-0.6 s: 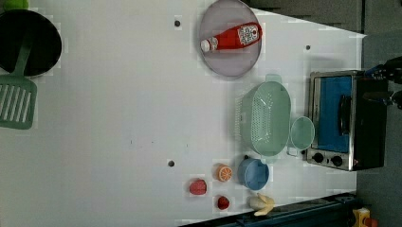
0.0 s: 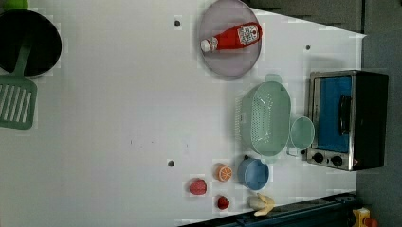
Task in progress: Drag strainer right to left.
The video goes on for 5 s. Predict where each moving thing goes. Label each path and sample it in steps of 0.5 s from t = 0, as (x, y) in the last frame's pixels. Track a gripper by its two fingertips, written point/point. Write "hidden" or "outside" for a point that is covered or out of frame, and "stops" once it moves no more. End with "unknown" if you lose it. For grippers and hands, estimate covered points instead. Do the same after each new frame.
green oval strainer: (265, 118) (265, 118) (265, 118) (265, 118) (264, 125) (256, 121) (242, 120) (225, 128) (210, 125) (188, 121) (172, 120)
black robot gripper: outside outside (283, 115)/(294, 142) (263, 106)/(269, 132) (252, 113)/(253, 140) (243, 113)/(242, 140) (230, 113)/(232, 141) (212, 118)/(214, 148) (193, 109)/(190, 140) (169, 108)/(170, 141) (147, 107)/(149, 141)

